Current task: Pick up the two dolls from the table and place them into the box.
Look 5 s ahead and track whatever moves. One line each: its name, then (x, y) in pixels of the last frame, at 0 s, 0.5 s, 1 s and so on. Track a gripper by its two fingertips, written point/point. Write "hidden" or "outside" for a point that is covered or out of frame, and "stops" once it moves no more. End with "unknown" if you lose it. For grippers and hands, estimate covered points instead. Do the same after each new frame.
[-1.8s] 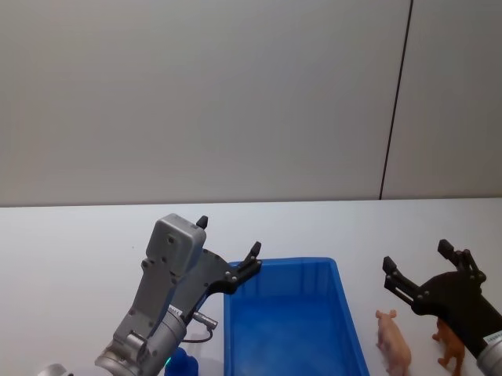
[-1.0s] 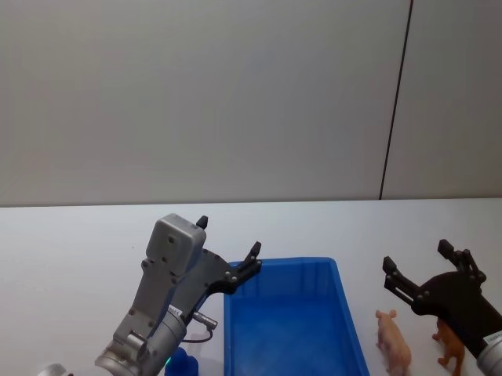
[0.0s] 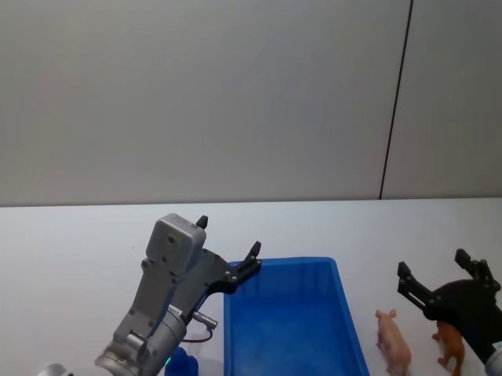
brown toy lion: (450, 334) (450, 334) (450, 334) (450, 334) (451, 329) (434, 300) (387, 280) (314, 298) (279, 328) (272, 334) (272, 334)
robot's right gripper: (401, 268)/(456, 255) (425, 292)/(481, 282) (439, 323)/(494, 315) (440, 345)/(481, 339) (447, 348)/(464, 346) (435, 321)/(450, 318) (387, 299)/(401, 294) (323, 296)/(338, 288) (297, 300)/(334, 283) (331, 297)/(379, 280) (369, 306)/(419, 293)

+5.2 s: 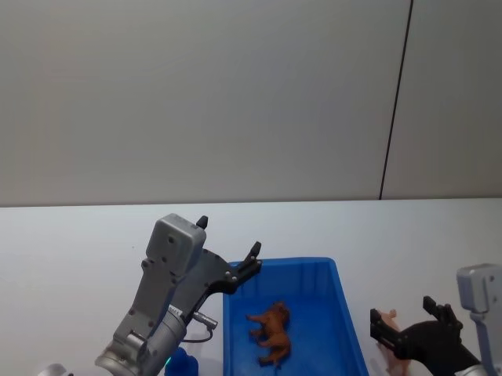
pink toy pig: (394, 343) (394, 343) (394, 343) (381, 314) (349, 284) (304, 329) (286, 367) stops
robot's left gripper: (204, 220)/(254, 245) (204, 220)/(254, 245) (204, 220)/(254, 245) (204, 220)/(254, 245) (204, 220)/(254, 245) (204, 220)/(254, 245) (204, 220)/(254, 245) (204, 220)/(254, 245) (203, 222)/(253, 247) (182, 241)/(232, 262) (154, 278)/(205, 294)
robot's right gripper: (373, 315)/(422, 302) (370, 336)/(416, 322) (377, 348)/(403, 339) (376, 331)/(394, 324) (347, 291)/(365, 283) (299, 286)/(329, 270) (303, 288)/(351, 266) (341, 285)/(391, 268) (357, 286)/(408, 271) (362, 286)/(413, 272) (364, 286)/(415, 272)

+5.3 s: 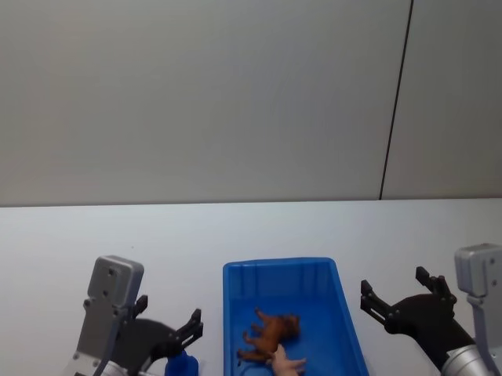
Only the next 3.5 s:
blue toy figure: (181, 365) (181, 365) (181, 365) (178, 353) (181, 336) (200, 304) hidden hidden
robot's left gripper: (144, 300)/(194, 314) (143, 329)/(192, 341) (159, 344)/(194, 353) (168, 347)/(184, 352) (170, 320)/(182, 324) (201, 283)/(209, 286) (241, 258)/(267, 273) (256, 246)/(301, 277)

